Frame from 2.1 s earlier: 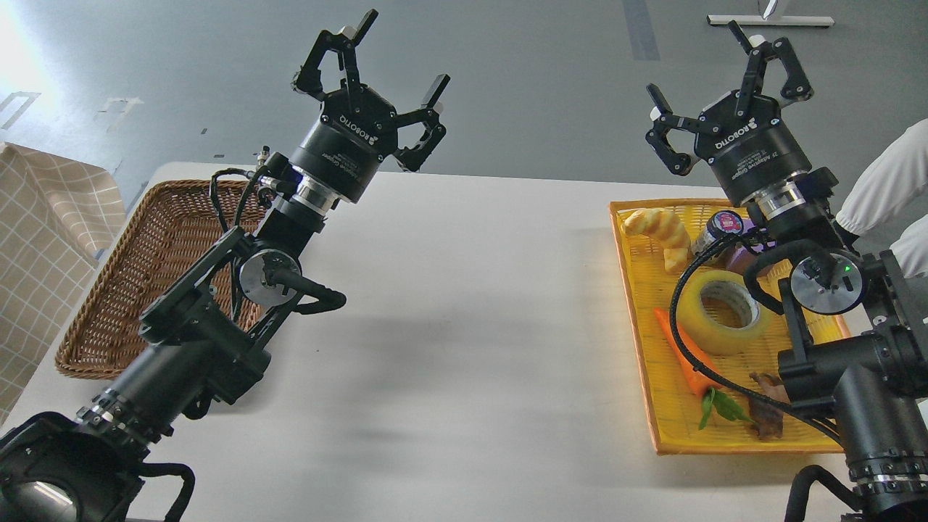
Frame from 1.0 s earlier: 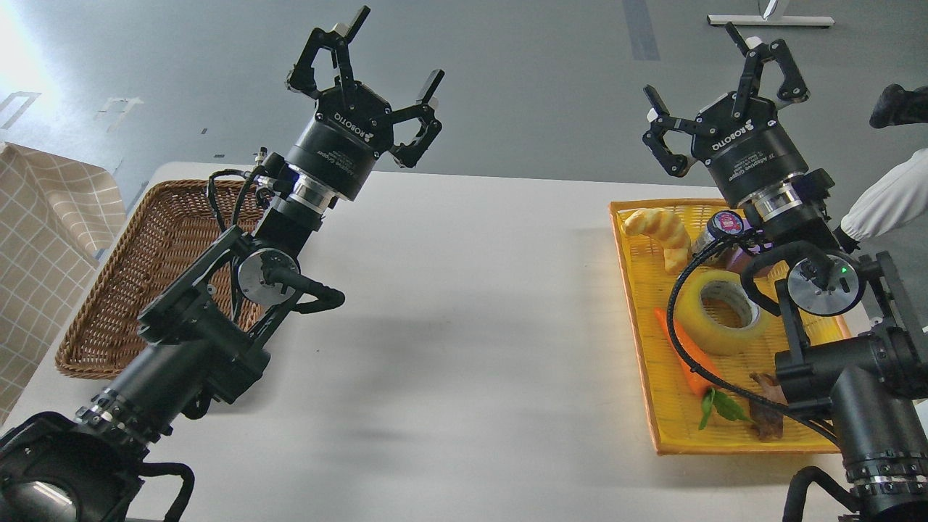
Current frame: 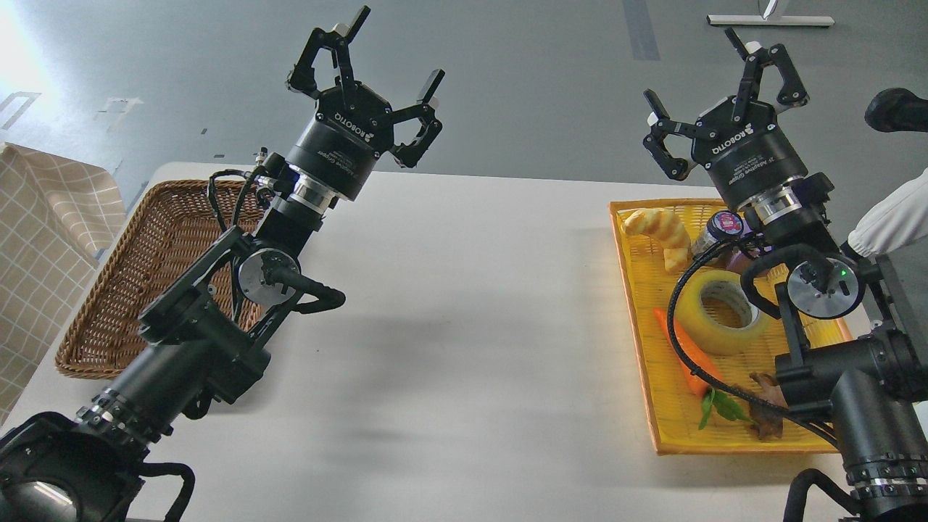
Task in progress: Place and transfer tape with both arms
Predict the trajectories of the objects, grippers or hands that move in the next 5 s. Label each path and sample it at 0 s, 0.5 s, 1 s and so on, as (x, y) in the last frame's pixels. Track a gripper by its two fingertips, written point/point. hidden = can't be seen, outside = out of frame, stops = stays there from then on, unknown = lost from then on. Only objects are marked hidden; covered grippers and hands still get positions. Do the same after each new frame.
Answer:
robot's right gripper: (730, 30)/(655, 86) (730, 30)/(654, 86) (730, 30)/(654, 86) (729, 24)/(653, 82) (701, 40)/(643, 106) (694, 72)/(687, 137) (748, 129)/(784, 165) (785, 207)/(848, 213) (765, 281)/(827, 281) (755, 290)/(806, 289) (739, 295)/(783, 295)

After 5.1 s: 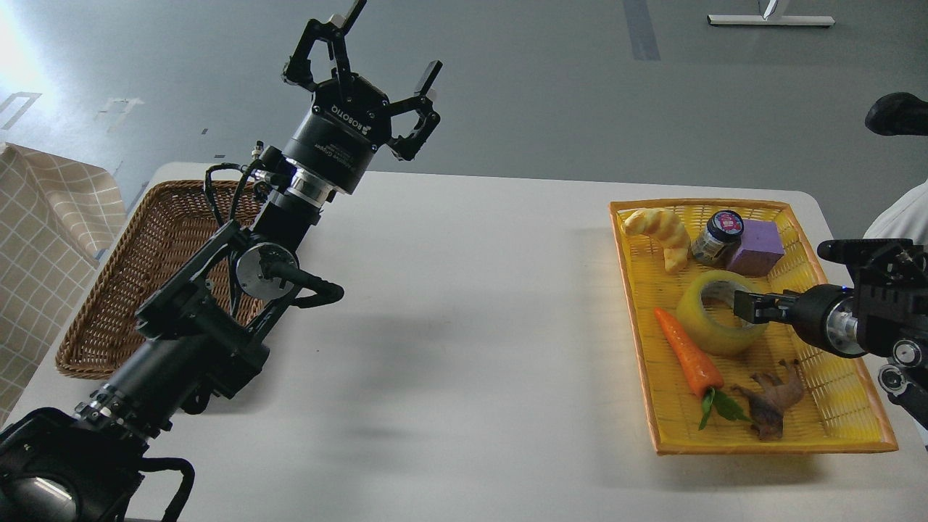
yellow tape roll: (724, 312) (721, 310) (715, 284) (683, 198) (546, 205) (515, 243) (493, 279) (477, 306) stops
robot's right gripper: (736, 298)/(777, 298) (747, 304)/(758, 304) (736, 284)/(736, 284) (737, 159)/(737, 159) (574, 187)/(574, 187) (498, 254)/(498, 254) (479, 280)/(479, 280) (497, 295)/(502, 292) (468, 294)/(516, 272) (478, 242)/(528, 218) (575, 131)/(618, 147)

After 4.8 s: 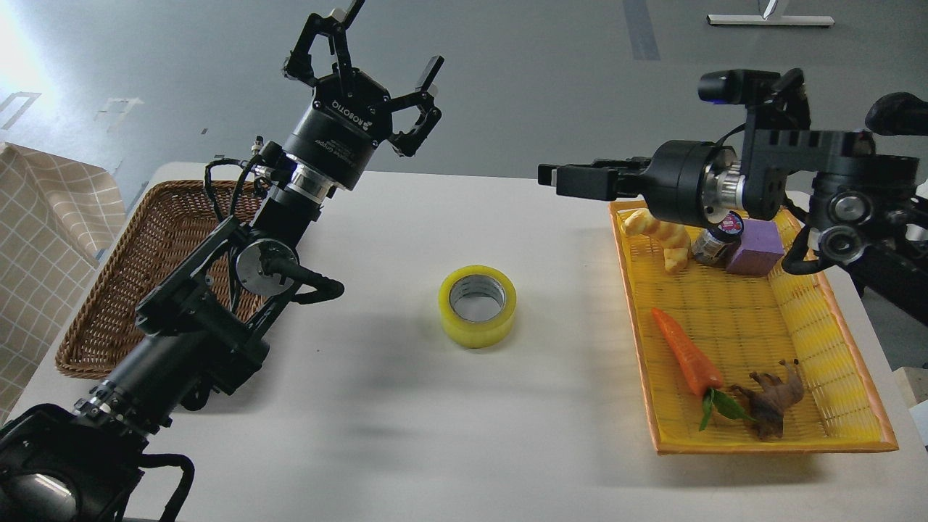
robot's left gripper: outside/(432, 55) outside/(433, 56) outside/(433, 56) outside/(432, 55) (372, 5)/(439, 64) (393, 10)/(450, 74) (415, 0)/(459, 70) (442, 3)/(466, 71) (489, 77)/(466, 110) (489, 191)/(444, 175) (458, 248)/(414, 215)
robot's right gripper: (532, 184)/(583, 177) (667, 25)/(672, 86) outside outside/(749, 23) outside/(737, 40) outside/(721, 51) (818, 3)/(720, 56) (819, 0)/(721, 53) (815, 17)/(720, 68) (811, 37)/(718, 85) (806, 57)/(717, 103)

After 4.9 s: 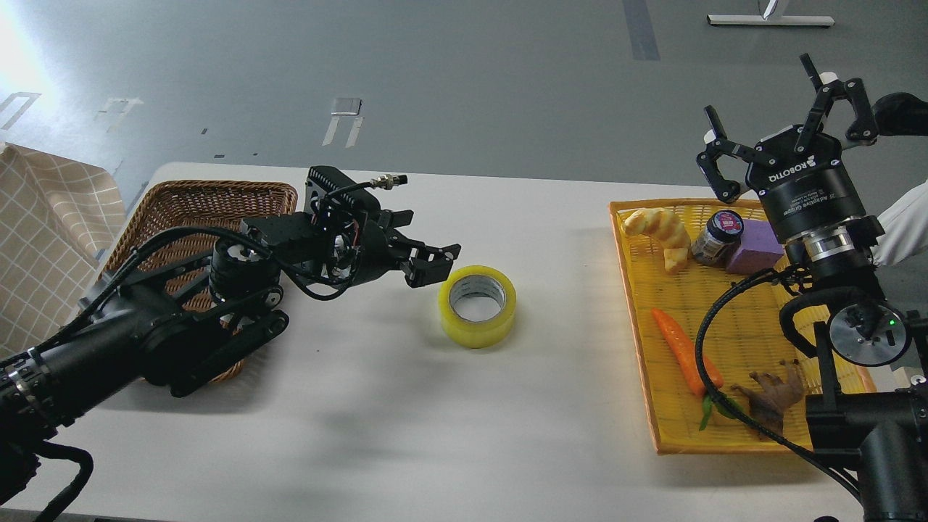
yellow tape roll: (477, 306) (477, 306) (477, 306) (477, 306) (477, 306) (479, 288) (466, 232) (422, 173) (322, 163) (240, 207) (211, 232)
robot's left gripper: (457, 249)/(414, 218) (482, 276)/(438, 243) (472, 284)/(429, 253) (472, 289)/(433, 262) (477, 299)/(456, 283) (467, 280)/(467, 280) (469, 219)/(469, 219) (394, 142)/(394, 142) (276, 135)/(276, 135) (199, 187)/(199, 187) (163, 211)/(163, 211)

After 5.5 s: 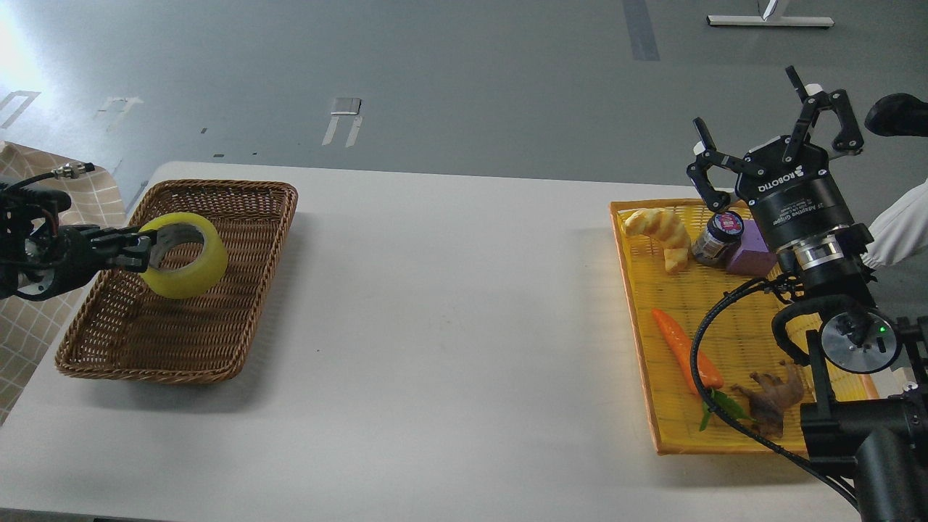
yellow tape roll: (183, 255) (182, 276) (181, 281) stops
robot's left gripper: (146, 235)/(146, 235) (140, 258)/(140, 258) (146, 262)/(146, 262) (155, 265)/(131, 261) (168, 236)/(115, 242) (166, 7)/(166, 67) outside outside/(330, 1) outside/(363, 15) outside outside/(371, 13)
robot's right gripper: (792, 68)/(705, 115) (792, 69)/(705, 115) (792, 69)/(706, 115) (792, 69)/(706, 115) (792, 69)/(706, 115) (794, 62)/(706, 109) (799, 29)/(707, 79) (795, 4)/(703, 56) outside/(697, 48) stops

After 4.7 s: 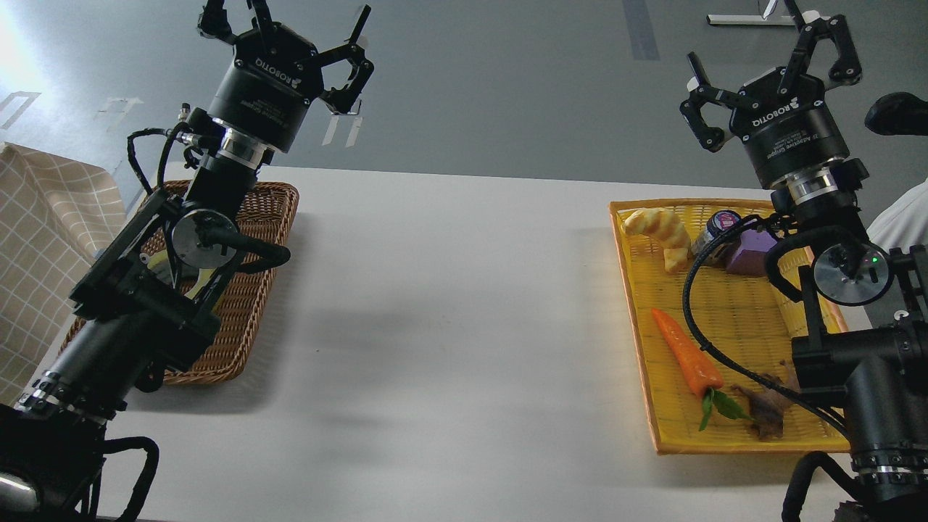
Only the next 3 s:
robot's left gripper: outside/(360, 5) outside/(380, 18) outside/(377, 19) outside/(373, 31) outside/(380, 55) (316, 3)/(381, 62) outside/(374, 56)

